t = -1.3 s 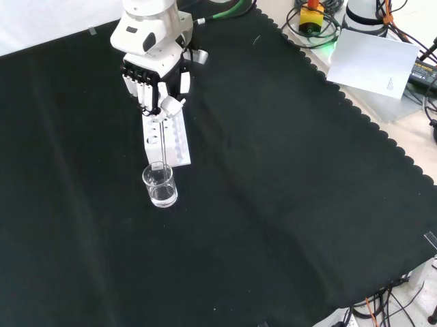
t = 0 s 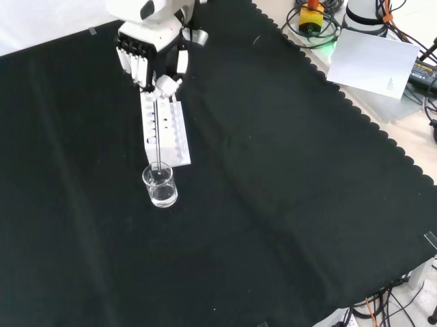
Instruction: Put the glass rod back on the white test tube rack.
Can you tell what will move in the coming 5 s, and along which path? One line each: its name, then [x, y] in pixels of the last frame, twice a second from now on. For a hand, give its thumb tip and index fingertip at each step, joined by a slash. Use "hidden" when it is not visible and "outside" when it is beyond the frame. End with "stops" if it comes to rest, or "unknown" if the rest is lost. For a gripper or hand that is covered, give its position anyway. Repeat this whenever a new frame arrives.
glass rod: [157, 133] [143, 109] [127, 83] [119, 63] [119, 41] [121, 23] [133, 19] [146, 26] [149, 36] [148, 44] [147, 49]
white five-fingered robot hand: [159, 92]/[150, 96] [146, 64]/[136, 67] [131, 38]/[119, 39] [122, 19]/[111, 18] [122, 7]/[110, 6] [124, 0]/[113, 0] [137, 0]/[125, 0] [151, 0]/[140, 0] [153, 1]/[142, 0] [152, 4]/[141, 3] [150, 9]/[140, 8]

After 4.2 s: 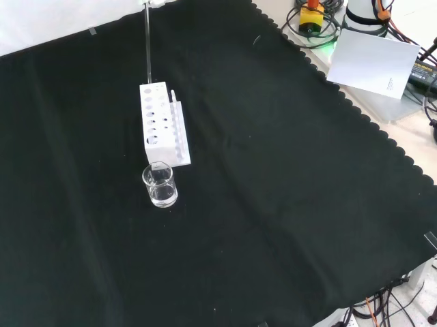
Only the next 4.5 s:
glass rod: [148, 42] [147, 46] [146, 51] [146, 57] [146, 65] [146, 75] [145, 79] stops
white five-fingered robot hand: [152, 1]/[141, 0] [151, 6]/[140, 5] [150, 11]/[139, 10] [149, 18]/[138, 17] [148, 27]/[137, 27] [146, 38]/[135, 39] [145, 43]/[135, 44] [147, 39]/[131, 40] [149, 33]/[126, 34] [150, 30]/[124, 31]

